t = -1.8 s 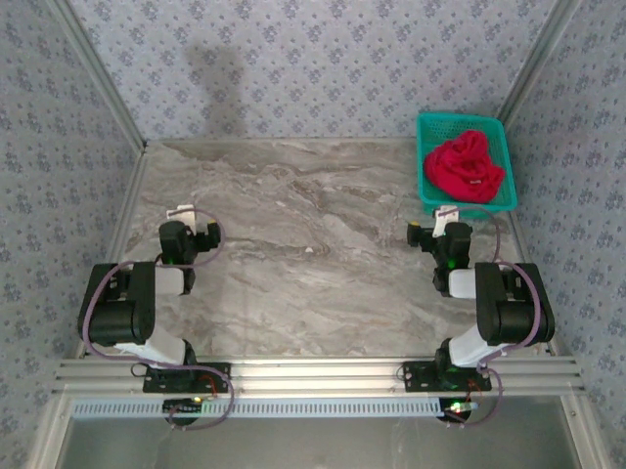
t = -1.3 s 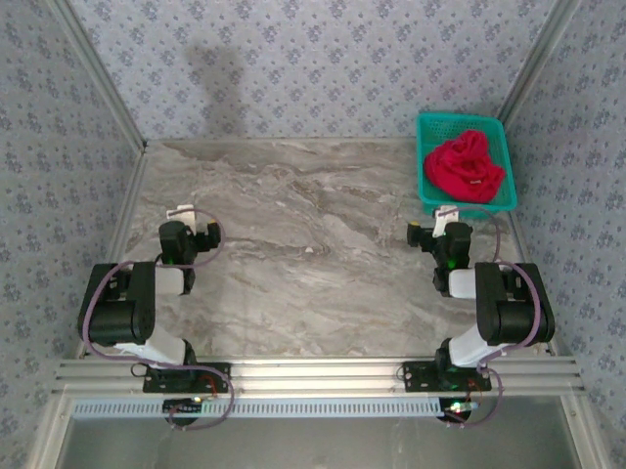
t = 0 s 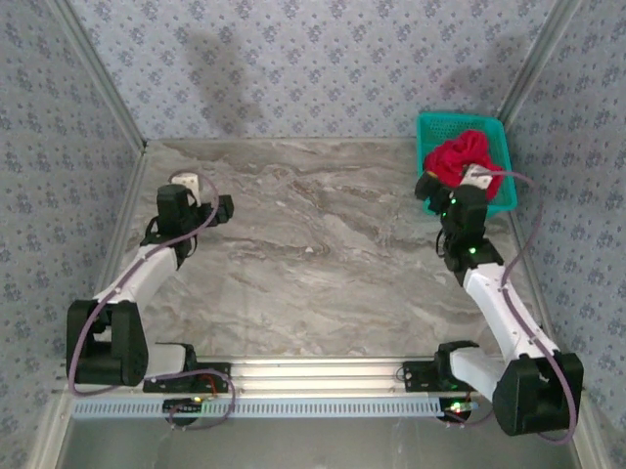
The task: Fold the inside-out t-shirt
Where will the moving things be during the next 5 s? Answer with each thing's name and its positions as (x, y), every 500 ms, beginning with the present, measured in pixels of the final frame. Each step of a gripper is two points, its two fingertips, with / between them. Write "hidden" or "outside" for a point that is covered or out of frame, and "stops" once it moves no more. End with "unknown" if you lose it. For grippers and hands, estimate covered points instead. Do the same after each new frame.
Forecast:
red t-shirt: (464, 168) (464, 168) (464, 168) (456, 165) (437, 156) (409, 165) (366, 199) (324, 233) (324, 233) (316, 231) (301, 235)
teal plastic basket: (465, 164) (465, 164) (465, 164) (461, 166) (452, 170) (446, 173) stops
robot's left gripper: (193, 202)/(225, 198) (190, 227)/(222, 219) (164, 241)/(195, 223) (165, 251)/(191, 229) (212, 226)/(237, 214) (221, 229)/(246, 220) (216, 235)/(241, 226) (255, 264)/(279, 263) (304, 259)/(328, 265) (289, 235)/(289, 235) (215, 205)/(215, 205)
robot's right gripper: (431, 177)/(464, 192) (438, 150)/(454, 174) (450, 157)/(456, 179) (447, 160)/(447, 161) (439, 118)/(440, 119) (463, 14)/(464, 15) (329, 97)/(331, 98) (334, 160)/(354, 167) (386, 243)/(401, 251) (348, 284)/(359, 288) (386, 229)/(387, 229)

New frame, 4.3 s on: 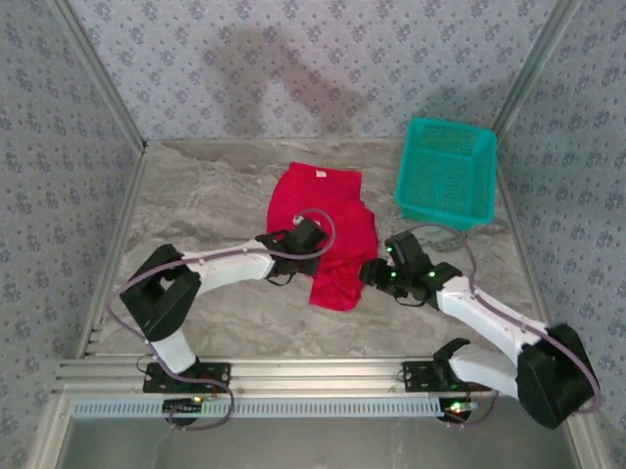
red t-shirt: (324, 233) (305, 230) (295, 244) (287, 197) (295, 218) (297, 234) (291, 240) (291, 240) (288, 232) (264, 203) (258, 212)
robot's left gripper: (307, 257)/(307, 257) (245, 214)/(245, 214) (213, 199)/(213, 199) (185, 143)/(185, 143) (154, 131)/(154, 131) (209, 174)/(232, 164) (179, 260)/(195, 249) (193, 266)/(204, 256) (194, 249)/(194, 249) (118, 153)/(118, 153) (44, 123)/(44, 123)
robot's right gripper: (363, 274)/(378, 281) (358, 266)/(359, 267) (394, 226)/(395, 227) (395, 175)/(395, 175) (407, 157)/(408, 157) (369, 151)/(385, 162) (349, 270)/(369, 273) (343, 299)/(364, 304) (342, 297)/(343, 297) (396, 165)/(397, 165) (456, 156)/(456, 156)

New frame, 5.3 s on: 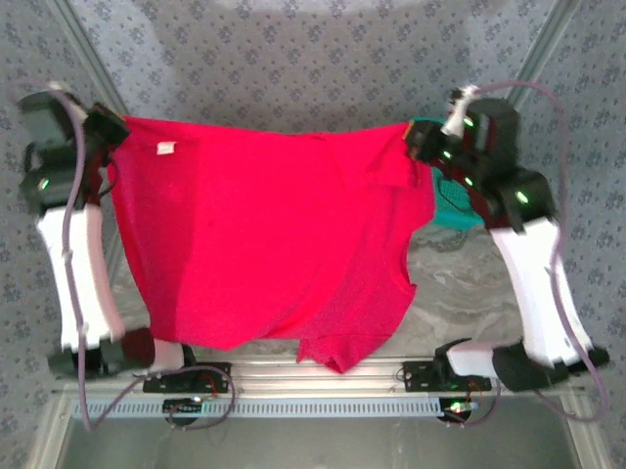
red t-shirt: (267, 235) (278, 266) (276, 264) (272, 256) (285, 258) (284, 258) (285, 253) (290, 242) (293, 234) stops
robot's left gripper: (112, 119)/(112, 119) (159, 197)/(179, 181) (207, 256)/(227, 244) (242, 281)/(256, 269) (267, 261)/(281, 252) (269, 195)/(285, 187) (240, 185)/(253, 175) (192, 197)/(207, 184) (221, 264)/(239, 255) (219, 269)/(237, 259) (233, 266)/(253, 260)
robot's right gripper: (411, 130)/(412, 131) (344, 156)/(363, 163) (337, 278)/(355, 282) (303, 200)/(318, 203) (308, 181)/(325, 185) (326, 235)/(340, 237) (340, 220)/(352, 222) (344, 206)/(360, 205) (329, 296)/(345, 292) (328, 300)/(338, 298) (338, 295)/(339, 295)

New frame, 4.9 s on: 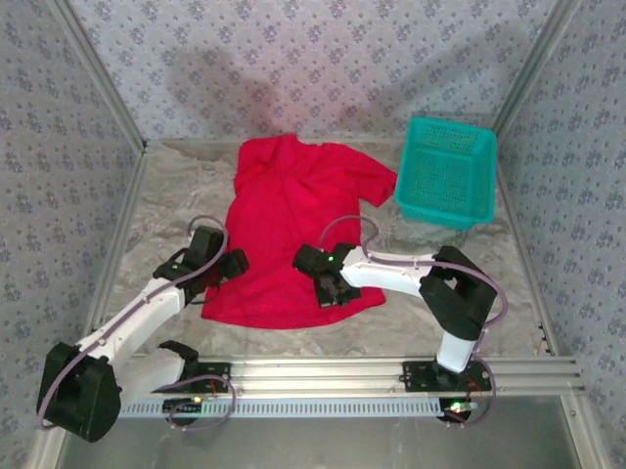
red t-shirt: (293, 234) (297, 232) (300, 229) (305, 227) (307, 223) (309, 219) (311, 214) (307, 204) (305, 230) (304, 261) (312, 273)
robot's left gripper: (223, 268)/(242, 261) (285, 272)/(311, 294) (289, 264)/(312, 285) (265, 252)/(265, 252) (313, 206)/(313, 206) (306, 208)/(306, 208) (289, 196)/(289, 196) (280, 185)/(280, 185) (228, 177)/(229, 176) (229, 221)/(230, 221) (260, 232)/(274, 233)
robot's right gripper: (337, 298)/(338, 298) (338, 270)/(339, 270) (350, 262)/(351, 262) (363, 258)/(364, 259) (378, 212)/(388, 217) (328, 264)/(336, 266) (293, 237)/(308, 244) (290, 230)/(291, 230) (317, 197)/(318, 198) (356, 266)/(357, 266) (358, 292)/(359, 292)

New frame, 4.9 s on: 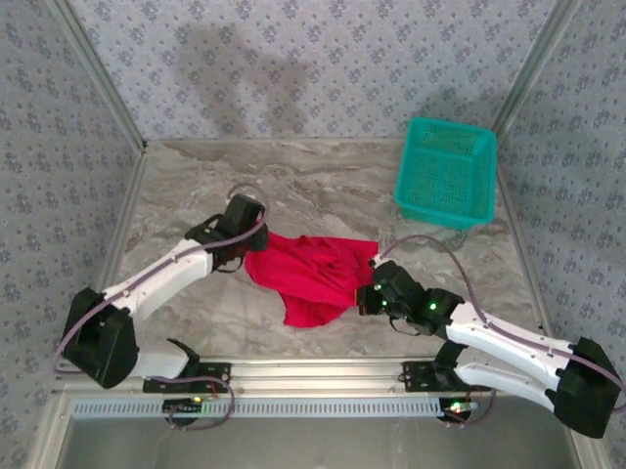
red t-shirt: (312, 273) (312, 274) (312, 250) (315, 223) (320, 243) (319, 256) (313, 255) (315, 255) (317, 254) (318, 248) (316, 246)
robot's left gripper: (248, 234)/(260, 233) (283, 243)/(309, 251) (309, 241)/(309, 241) (239, 103)/(239, 103) (255, 187)/(255, 187) (262, 210)/(262, 210) (243, 209)/(243, 209) (253, 211)/(253, 211) (264, 203)/(264, 203) (259, 203)/(259, 203) (255, 203)/(255, 203)
robot's right gripper: (358, 294)/(359, 294) (356, 286)/(357, 286) (363, 283)/(364, 283) (387, 241)/(388, 241) (391, 289)/(400, 291) (334, 244)/(353, 244) (341, 212)/(342, 212) (382, 193)/(383, 193) (316, 232)/(338, 228) (315, 250)/(321, 248) (306, 234)/(321, 229)

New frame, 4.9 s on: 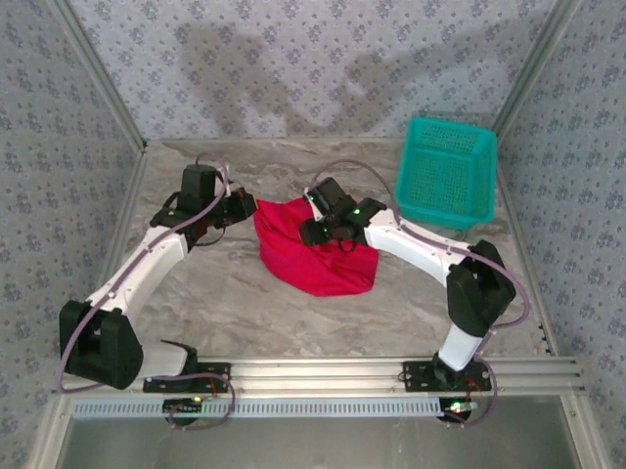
red t-shirt: (316, 246) (316, 246) (300, 229) (298, 247) (301, 260) (302, 260) (303, 262) (304, 262) (307, 251) (311, 234) (315, 218)
robot's left gripper: (255, 203)/(255, 203) (255, 204)/(255, 204) (246, 187)/(246, 187) (256, 192)/(256, 192) (273, 233)/(288, 237) (256, 244)/(268, 244) (255, 234)/(268, 232) (268, 255)/(281, 253) (275, 219)/(275, 219) (273, 143)/(273, 143) (272, 184)/(277, 181)
robot's right gripper: (307, 235)/(322, 229) (306, 241)/(320, 236) (316, 198)/(317, 198) (341, 213)/(342, 213) (340, 224)/(341, 224) (340, 224)/(341, 224) (341, 227)/(342, 227) (340, 228)/(341, 228) (342, 233)/(343, 233) (372, 215)/(372, 215) (370, 225)/(371, 225)

